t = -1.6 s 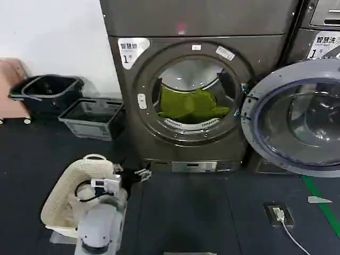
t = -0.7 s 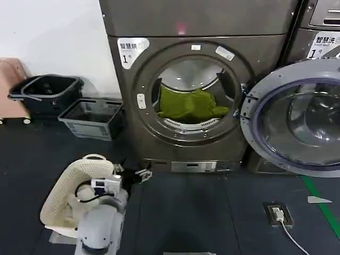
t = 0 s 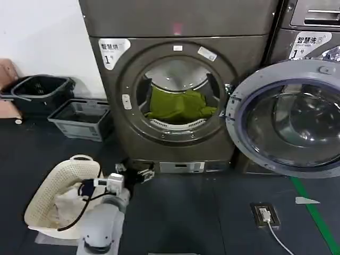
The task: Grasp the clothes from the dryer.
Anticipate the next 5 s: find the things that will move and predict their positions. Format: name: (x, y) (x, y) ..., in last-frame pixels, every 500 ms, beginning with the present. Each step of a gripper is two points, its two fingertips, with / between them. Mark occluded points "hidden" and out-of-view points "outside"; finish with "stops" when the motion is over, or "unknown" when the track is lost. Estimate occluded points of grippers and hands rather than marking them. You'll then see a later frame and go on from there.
olive green garment: (178, 106) (171, 106) (164, 106) (157, 107) (152, 107) (152, 107) (151, 110) (150, 115) (149, 121) (148, 127) (146, 133)

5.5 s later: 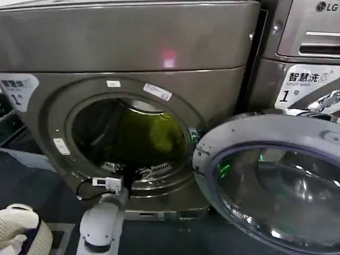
olive green garment: (146, 139) (141, 149) (137, 160) (136, 163) (136, 162) (136, 162) (136, 162) (137, 162) (139, 163) (142, 163) (145, 164)
robot's left gripper: (130, 158)/(150, 161) (131, 159)/(150, 162) (129, 158)/(148, 160) (131, 147)/(149, 149) (140, 124)/(155, 126) (142, 111)/(153, 122) (145, 126)/(147, 141) (147, 137)/(147, 151) (149, 151)/(149, 165) (152, 161)/(153, 174) (154, 171)/(154, 171)

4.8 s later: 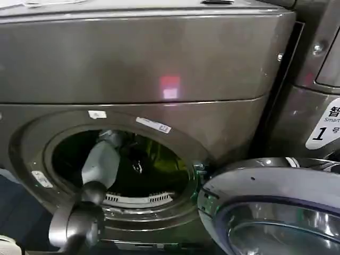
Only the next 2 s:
robot's left gripper: (153, 170)/(153, 170) (155, 171)/(155, 171) (156, 170)/(156, 170) (164, 143)/(164, 143) (156, 111)/(156, 111)

